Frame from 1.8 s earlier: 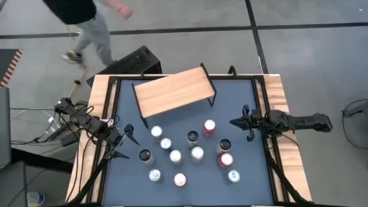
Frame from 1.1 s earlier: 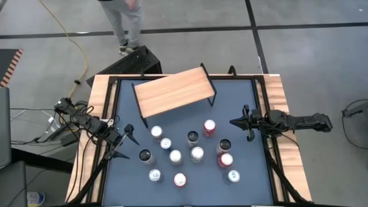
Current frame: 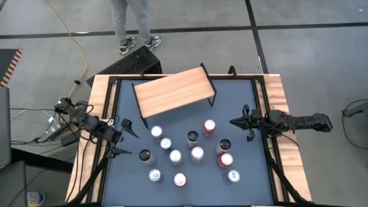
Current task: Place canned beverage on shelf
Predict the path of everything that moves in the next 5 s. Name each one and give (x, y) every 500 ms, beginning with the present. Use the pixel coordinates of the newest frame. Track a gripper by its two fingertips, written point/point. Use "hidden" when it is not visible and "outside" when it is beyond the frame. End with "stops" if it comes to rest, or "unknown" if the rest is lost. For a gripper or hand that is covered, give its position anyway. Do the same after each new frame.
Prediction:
robot's left gripper: (139, 139)/(132, 154) (128, 126)/(125, 143) (115, 150)/(105, 163) (119, 146)/(108, 160) (130, 111)/(128, 126) (134, 110)/(132, 123) (139, 109)/(141, 124) (143, 132)/(142, 147) (144, 141)/(144, 157) (145, 145)/(147, 162) (148, 145)/(155, 160)
robot's right gripper: (230, 121)/(230, 121) (238, 113)/(238, 113) (238, 111)/(238, 111) (238, 110)/(238, 110) (235, 112)/(235, 112) (234, 112)/(234, 112) (235, 103)/(235, 102) (224, 107)/(227, 99) (218, 114)/(219, 105) (215, 116)/(216, 107) (215, 114)/(216, 105)

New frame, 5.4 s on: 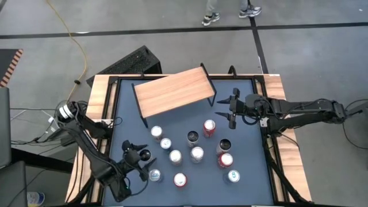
robot's left gripper: (150, 146)/(157, 160) (147, 150)/(155, 163) (144, 149)/(152, 161) (144, 148)/(152, 161) (145, 147)/(153, 159) (146, 148)/(154, 159) (143, 145)/(152, 157) (141, 144)/(151, 155) (143, 144)/(152, 154) (146, 147)/(153, 155) (147, 142)/(155, 151)

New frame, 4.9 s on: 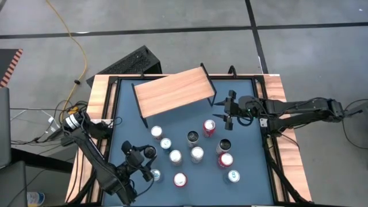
silver can with black lid: (151, 155) (142, 133) (141, 115) (144, 98) (146, 83) (145, 80) (152, 77) (173, 72) (188, 66) (191, 67) (192, 68)
robot's left gripper: (148, 143)/(155, 152) (140, 126)/(147, 136) (140, 104)/(144, 116) (147, 86)/(149, 98) (146, 69)/(148, 78) (144, 68)/(145, 76) (150, 62)/(150, 70) (175, 57)/(175, 65) (192, 53)/(191, 61) (194, 56)/(193, 63) (196, 56)/(194, 64)

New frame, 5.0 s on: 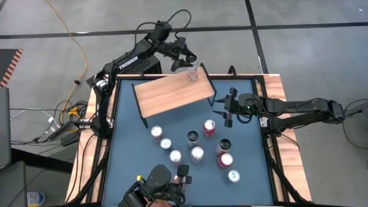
robot's left gripper: (196, 56)/(194, 64) (197, 58)/(196, 67) (197, 54)/(197, 65) (196, 47)/(195, 59) (182, 74)/(176, 89) (187, 116)/(182, 130) (191, 120)/(185, 134) (196, 124)/(190, 136) (197, 128)/(190, 140) stops
robot's right gripper: (213, 111)/(215, 102) (213, 111)/(215, 102) (213, 112)/(215, 102) (213, 113)/(215, 103) (214, 122)/(214, 112) (221, 133)/(219, 122) stops

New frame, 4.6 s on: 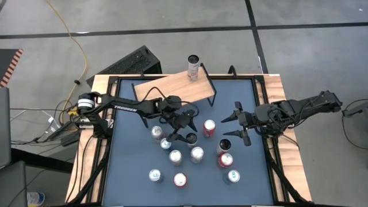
silver can with black lid: (192, 140) (192, 140) (192, 140) (193, 139) (192, 140) (194, 136) (198, 132) (200, 118) (201, 103) (197, 85) (196, 82)
robot's left gripper: (197, 132)/(190, 143) (198, 130)/(191, 141) (197, 131)/(190, 142) (198, 132)/(192, 143) (198, 134)/(192, 144) (199, 130)/(195, 139) (203, 123)/(202, 132) (203, 107)/(206, 117) (202, 92)/(208, 101) (195, 71)/(203, 78) (194, 71)/(202, 77)

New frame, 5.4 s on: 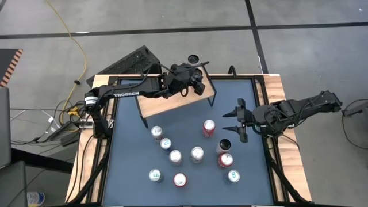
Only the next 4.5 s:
robot's left gripper: (194, 70)/(202, 76) (194, 70)/(203, 78) (191, 66)/(201, 74) (192, 61)/(202, 71) (206, 97)/(207, 101) (196, 95)/(196, 95) (192, 88)/(192, 88) (193, 86)/(193, 86) (195, 87)/(195, 87) (196, 86)/(196, 86)

